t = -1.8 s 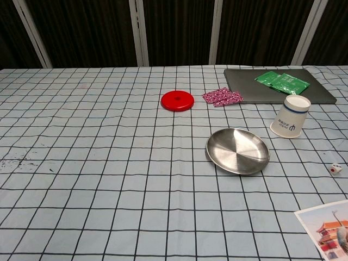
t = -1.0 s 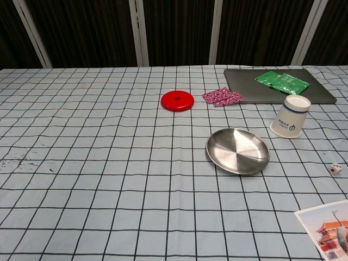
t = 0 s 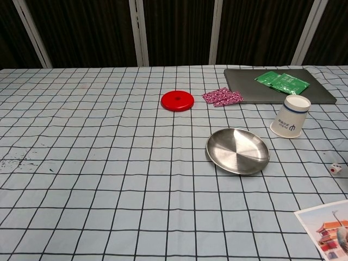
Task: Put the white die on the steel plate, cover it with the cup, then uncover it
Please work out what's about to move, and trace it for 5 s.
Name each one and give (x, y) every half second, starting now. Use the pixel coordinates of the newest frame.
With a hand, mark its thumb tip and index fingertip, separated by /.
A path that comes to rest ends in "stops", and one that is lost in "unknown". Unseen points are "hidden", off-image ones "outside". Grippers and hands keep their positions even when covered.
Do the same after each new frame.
white die: (336, 169) (336, 169) (336, 169) (336, 169) (336, 169) (336, 169) (335, 168) (334, 167) (335, 169) (338, 158) (312, 121)
five-fingered robot hand: outside (347, 172)/(331, 145) (346, 179)/(321, 151) (338, 176)/(317, 154) (338, 173)/(321, 157) (338, 173)/(324, 159) (337, 172)/(327, 161) (337, 171)/(332, 162) (337, 172)/(332, 163) (339, 162)/(335, 153) (314, 125)/(310, 115)

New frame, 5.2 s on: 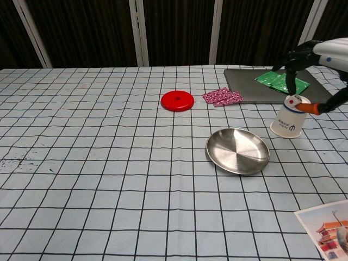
white die: (294, 101) (249, 121) (234, 137) (236, 147) stops
five-fingered robot hand: (296, 106)/(292, 95) (251, 125)/(248, 115) (237, 140)/(231, 130) (242, 150)/(231, 138) (247, 144)/(224, 113) (281, 111)/(259, 76) (299, 117)/(278, 87) (297, 116)/(280, 94) (300, 116)/(287, 99) (302, 114)/(289, 97) (294, 110)/(280, 93)

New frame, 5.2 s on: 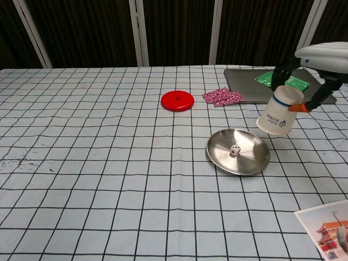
round steel plate: (238, 152) (238, 152) (238, 152) (238, 152) (238, 152) (237, 151) (238, 149) (241, 153) (234, 162) (229, 158) (241, 156)
white paper cup: (280, 111) (261, 119) (250, 127) (244, 136) (241, 140) (237, 136) (238, 132) (243, 141) (227, 152) (221, 144) (245, 144)
five-fingered robot hand: (289, 109)/(273, 90) (269, 118)/(254, 99) (257, 127)/(242, 107) (252, 136)/(236, 116) (247, 140)/(232, 121) (243, 136)/(229, 117) (243, 133)/(230, 114) (250, 142)/(235, 122) (234, 152)/(218, 131) (226, 144)/(212, 125) (252, 147)/(236, 127)

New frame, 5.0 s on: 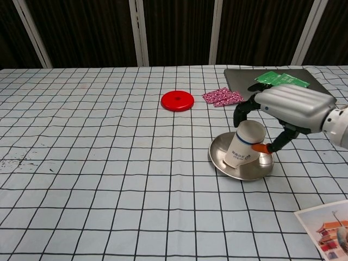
round steel plate: (241, 156) (242, 166) (236, 163) (248, 156) (254, 165) (253, 170) stops
white paper cup: (245, 144) (242, 161) (233, 152) (252, 142) (257, 157) (245, 148) (258, 114) (290, 103) (307, 112) (310, 117) (310, 117)
five-fingered robot hand: (252, 147)/(236, 127) (248, 165)/(230, 143) (238, 154)/(222, 134) (258, 145)/(244, 124) (262, 163)/(245, 142) (248, 154)/(233, 133) (260, 118)/(248, 99) (291, 106)/(281, 88) (307, 118)/(296, 98) (313, 125)/(296, 92) (319, 122)/(292, 73)

